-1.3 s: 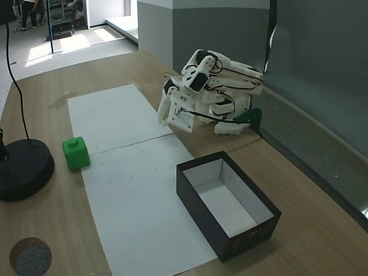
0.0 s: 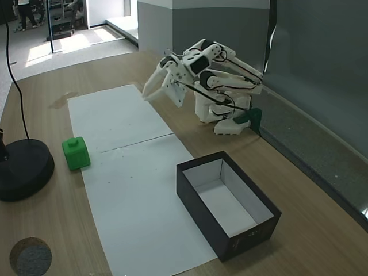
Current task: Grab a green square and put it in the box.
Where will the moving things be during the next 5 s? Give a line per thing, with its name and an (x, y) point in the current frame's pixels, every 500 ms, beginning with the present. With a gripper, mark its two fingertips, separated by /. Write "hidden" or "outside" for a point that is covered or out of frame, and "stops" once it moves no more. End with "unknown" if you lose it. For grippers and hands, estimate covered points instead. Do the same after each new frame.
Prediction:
green cube: (76, 154) (76, 154) (76, 154) (76, 154) (79, 153) (89, 103) (122, 89) (167, 121) (212, 153) (231, 170) (237, 201)
gripper: (142, 98)/(142, 98) (119, 95)/(109, 86) (101, 140)/(79, 143) (87, 147)/(63, 149) (86, 156)/(70, 158) (77, 129)/(62, 128) (222, 73)/(225, 63) (222, 142)/(223, 144) (238, 159)/(241, 165) (241, 169)/(245, 176) (240, 169)/(247, 181)

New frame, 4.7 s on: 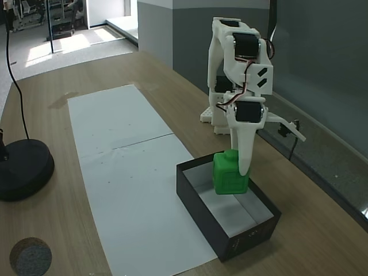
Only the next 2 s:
green cube: (231, 172) (241, 220) stops
gripper: (242, 169)/(246, 176) (240, 169)/(246, 180) (153, 53)/(153, 53) (159, 30)/(159, 30) (134, 65)/(134, 65)

